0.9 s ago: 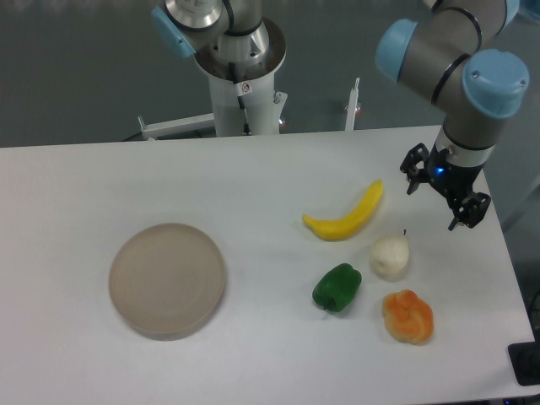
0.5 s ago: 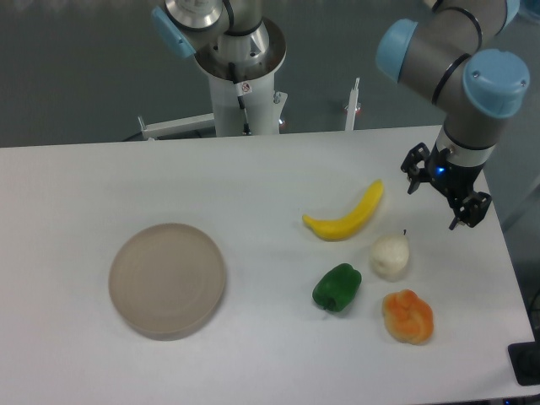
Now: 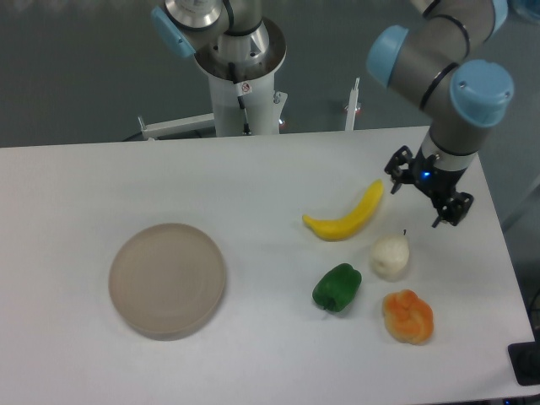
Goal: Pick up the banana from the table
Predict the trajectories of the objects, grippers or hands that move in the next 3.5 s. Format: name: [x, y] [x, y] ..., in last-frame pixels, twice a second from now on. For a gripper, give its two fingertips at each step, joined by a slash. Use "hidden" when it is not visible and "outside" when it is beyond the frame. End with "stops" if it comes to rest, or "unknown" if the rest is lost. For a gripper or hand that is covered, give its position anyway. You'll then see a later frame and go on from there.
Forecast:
gripper: [437, 224]/[398, 194] [377, 195]/[344, 167] [374, 201]/[342, 176] [389, 207]/[355, 184] [373, 207]/[353, 194] [370, 199]/[370, 199] [380, 187]/[380, 187] [390, 215]/[390, 215]

